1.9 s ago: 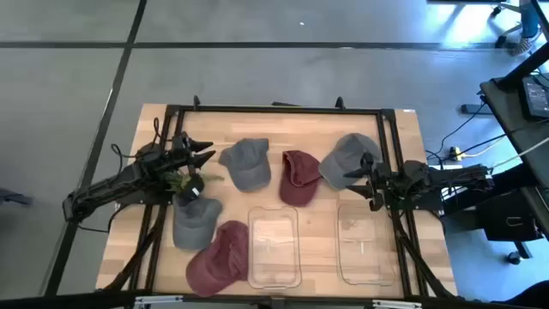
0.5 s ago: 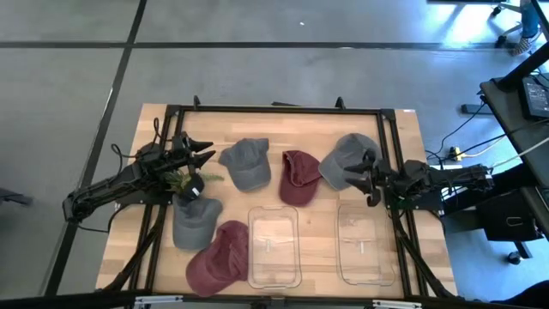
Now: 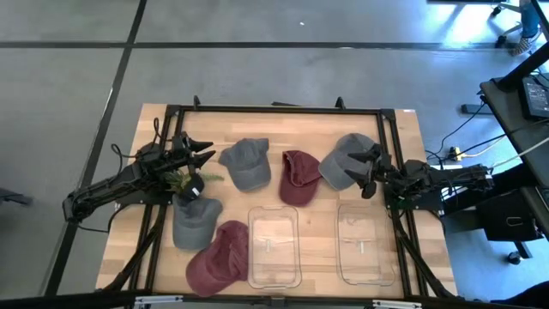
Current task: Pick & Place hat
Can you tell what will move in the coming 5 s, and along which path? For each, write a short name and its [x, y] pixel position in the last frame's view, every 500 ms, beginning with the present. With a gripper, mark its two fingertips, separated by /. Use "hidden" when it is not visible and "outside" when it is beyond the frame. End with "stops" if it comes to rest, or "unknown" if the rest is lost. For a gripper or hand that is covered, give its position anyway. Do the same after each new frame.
gray baseball cap: [350, 160] [350, 160] [350, 160] [350, 160] [350, 160] [351, 162] [348, 154] [350, 149] [358, 180] [364, 210] [365, 219]
robot's right gripper: [344, 172]/[348, 156] [347, 150]/[357, 139] [357, 149]/[369, 141] [360, 152]/[371, 143] [360, 152]/[370, 144] [364, 152]/[368, 147] [363, 145]/[364, 144] [357, 134]/[357, 133] [373, 176]/[373, 174] [384, 210]/[384, 209] [379, 209]/[379, 207]

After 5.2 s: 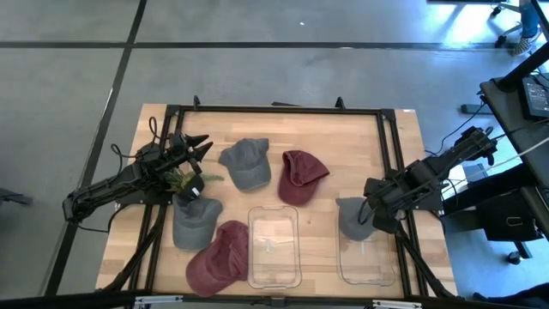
maroon baseball cap: [301, 177] [301, 177] [301, 177] [301, 177] [301, 176] [301, 174] [295, 161] [296, 169] [306, 195] [313, 217] [313, 223]
robot's left gripper: [209, 136]/[213, 143] [209, 136]/[213, 143] [210, 137]/[213, 143] [210, 137]/[213, 143] [210, 137]/[213, 143] [210, 137]/[214, 143] [212, 146]/[211, 154] [226, 156]/[224, 162] [255, 167]/[251, 175] [279, 178]/[273, 186] [281, 180]/[274, 190]
robot's right gripper: [378, 211]/[379, 206] [373, 202]/[378, 190] [326, 173]/[329, 159] [302, 161]/[306, 150] [301, 164]/[304, 155] [302, 161]/[302, 160] [294, 151]/[294, 151] [285, 155]/[285, 155] [300, 189]/[299, 189] [303, 209]/[303, 209] [304, 216]/[303, 216]

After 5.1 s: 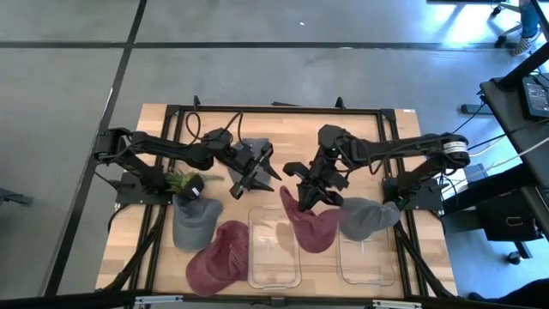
maroon baseball cap: [313, 224] [300, 219] [293, 215] [294, 212] [289, 209] [286, 208] [284, 206] [281, 203] [281, 207] [275, 199] [267, 198]
robot's left gripper: [281, 180]/[274, 190] [279, 185]/[272, 194] [276, 189]/[268, 198] [278, 184]/[270, 193] [273, 190]/[265, 199] [273, 188]/[266, 197] [271, 188]/[264, 197] [271, 184]/[266, 195] [269, 189]/[268, 191] [266, 181]/[266, 183] [263, 185]/[263, 186]
robot's right gripper: [301, 216]/[301, 216] [291, 209]/[291, 209] [280, 196]/[280, 196] [281, 203]/[281, 203] [272, 195]/[272, 195] [271, 195]/[271, 194] [269, 192]/[269, 191] [268, 190]/[268, 190] [268, 191]/[267, 190] [281, 169]/[279, 159] [303, 164]/[302, 153]

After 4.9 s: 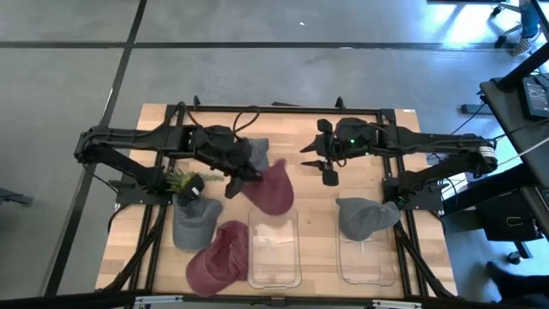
maroon baseball cap: [269, 190] [258, 230] [267, 227] [267, 225] stops
robot's left gripper: [262, 178]/[262, 180] [257, 219]/[257, 220] [256, 226]/[255, 228] [257, 225]/[256, 226] [267, 218]/[265, 220] [271, 213]/[265, 218] [264, 187]/[258, 196] [243, 147]/[245, 157] [234, 136]/[238, 144] [233, 137]/[238, 145] [234, 147]/[240, 153]

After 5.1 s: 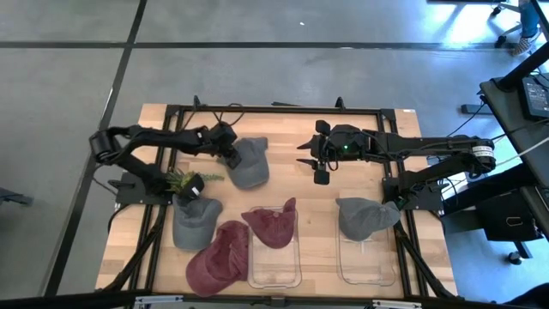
gray baseball cap: [245, 162] [243, 159] [247, 157] [252, 156] [255, 158] [256, 156] [258, 151] [280, 147] [311, 194] [341, 241] [361, 238]
robot's left gripper: [232, 147]/[238, 153] [235, 152]/[236, 155] [244, 142]/[244, 142] [256, 139]/[256, 139] [259, 147]/[259, 147] [259, 147]/[259, 147] [255, 140]/[257, 145] [237, 132]/[241, 140] stops
robot's right gripper: [297, 159]/[298, 148] [297, 159]/[298, 148] [292, 157]/[293, 146] [275, 144]/[276, 134] [271, 145]/[271, 135] [273, 149]/[272, 145] [275, 141]/[275, 137] [292, 140]/[292, 136] [327, 189]/[327, 184] [355, 232]/[354, 227] [378, 236]/[378, 231]

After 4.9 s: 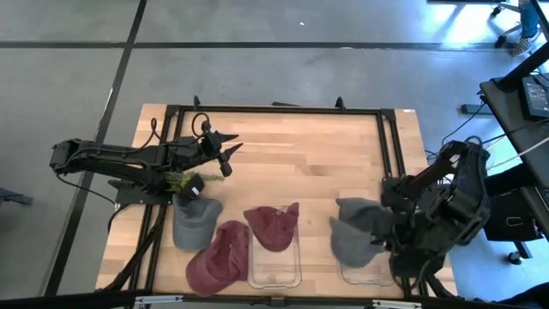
gray baseball cap: [359, 241] [367, 225] stops
robot's left gripper: [239, 136]/[243, 143] [239, 136]/[243, 143] [239, 135]/[242, 142] [238, 135]/[242, 142] [238, 135]/[242, 142] [240, 140]/[243, 147] [221, 144]/[224, 149] [189, 172]/[189, 173] [186, 180]/[186, 181] [187, 183]/[187, 183] [203, 195]/[203, 195]
robot's right gripper: [372, 241]/[372, 236] [379, 229]/[379, 224] [373, 222]/[374, 217] [373, 218]/[374, 213] [372, 210]/[375, 198] [358, 201]/[363, 182] [331, 180]/[333, 161] [315, 173]/[313, 156] stops

